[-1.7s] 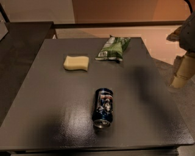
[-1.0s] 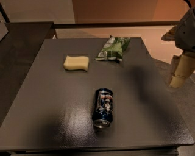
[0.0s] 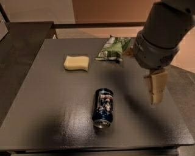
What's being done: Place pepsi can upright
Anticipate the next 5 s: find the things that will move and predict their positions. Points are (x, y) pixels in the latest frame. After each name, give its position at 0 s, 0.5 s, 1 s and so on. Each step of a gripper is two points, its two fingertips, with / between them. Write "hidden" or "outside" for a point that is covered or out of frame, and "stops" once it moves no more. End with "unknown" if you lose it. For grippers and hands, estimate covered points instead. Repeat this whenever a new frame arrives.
robot gripper: (123, 54)/(154, 106) (102, 68)/(146, 113) (84, 77)/(137, 115) (75, 88)/(133, 116) (71, 95)/(131, 115) (71, 99)/(131, 113) (74, 101)/(132, 111) (78, 102)/(134, 112) (85, 108)/(128, 115) (90, 109)/(119, 115) (87, 105)/(112, 113)

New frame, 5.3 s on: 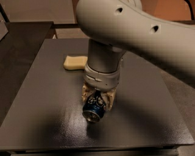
blue Pepsi can: (97, 103) (89, 90) (83, 76) (82, 66) (84, 61) (85, 60) (87, 59) (90, 58) (93, 57) (93, 56) (91, 55)
robot gripper: (83, 101)/(108, 111) (77, 88)/(98, 100) (72, 68)/(89, 89) (74, 56)/(84, 80) (79, 50)/(83, 75) (82, 49)/(83, 74) (85, 48)/(82, 72) (89, 48)/(85, 71) (93, 45)/(88, 69) (93, 46)/(87, 68) (91, 46)/(84, 66)

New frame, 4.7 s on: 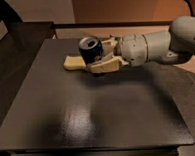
blue Pepsi can: (93, 56) (90, 55) (86, 55) (80, 61) (77, 67) (77, 71) (77, 73) (77, 74) (76, 74) (74, 74) (73, 73)
robot gripper: (93, 46)/(87, 68) (89, 46)/(83, 66) (85, 48)/(77, 65) (80, 54)/(72, 70) (76, 60)/(68, 75) (77, 63)/(68, 79) (77, 65)/(68, 81) (77, 65)/(68, 82) (76, 65)/(67, 81) (75, 64)/(65, 80) (74, 64)/(63, 80)

